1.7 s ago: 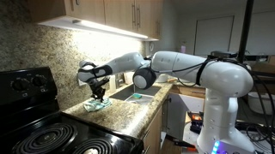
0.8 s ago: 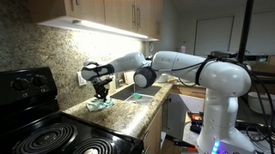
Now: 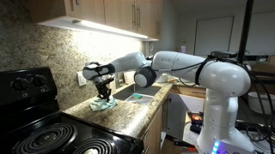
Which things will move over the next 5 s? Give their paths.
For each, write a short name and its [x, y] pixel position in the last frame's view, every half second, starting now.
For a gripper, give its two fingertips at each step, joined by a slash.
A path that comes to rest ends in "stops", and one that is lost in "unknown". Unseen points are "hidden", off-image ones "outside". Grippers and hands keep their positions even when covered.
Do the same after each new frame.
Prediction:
green and white cloth: [103, 104] [106, 104] [109, 104] [111, 104] [111, 104] [113, 104] [113, 104] [113, 104] [113, 104] [109, 104] [105, 104]
gripper: [110, 101]/[109, 102] [113, 101]/[112, 102] [116, 102]/[116, 102] [116, 101]/[115, 102] [117, 101]/[116, 102] [119, 101]/[118, 102] [119, 101]/[118, 102] [119, 101]/[118, 102] [119, 101]/[118, 102] [114, 101]/[113, 102] [108, 102]/[107, 102]

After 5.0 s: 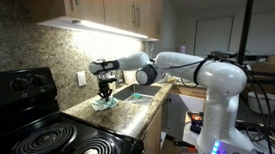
green and white cloth: [105, 104] [99, 107] [93, 109] [88, 111] [87, 111] [92, 109] [97, 106] [102, 103] [100, 102] [97, 102] [91, 104]
gripper: [108, 102]/[107, 102] [104, 103]/[103, 104] [97, 106]/[96, 107] [91, 109]/[91, 110] [92, 109]/[92, 109] [97, 106]/[97, 106] [107, 101]/[106, 101] [108, 100]/[107, 100] [104, 99]/[103, 99] [101, 100]/[100, 100] [95, 102]/[94, 102]

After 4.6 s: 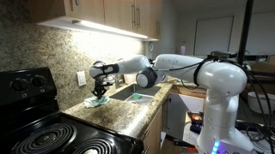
green and white cloth: [97, 102] [90, 105] [82, 108] [79, 109] [80, 109] [86, 107] [91, 105] [96, 103] [97, 103] [98, 103] [99, 102]
gripper: [100, 100]/[99, 100] [93, 103]/[92, 103] [86, 107]/[85, 107] [81, 109]/[80, 109] [83, 109]/[82, 109] [89, 107]/[88, 107] [98, 103]/[98, 103] [102, 102]/[101, 102] [102, 102]/[101, 102] [104, 101]/[103, 101] [105, 101]/[104, 101]

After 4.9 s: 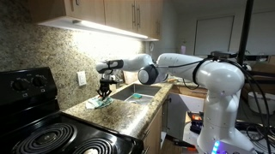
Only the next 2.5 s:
green and white cloth: [99, 102] [100, 102] [104, 102] [106, 102] stops
gripper: [104, 101]/[104, 101] [105, 101]/[104, 101] [112, 104]/[106, 105] [117, 101]/[108, 105] [116, 98]/[107, 103] [114, 94]/[106, 98]

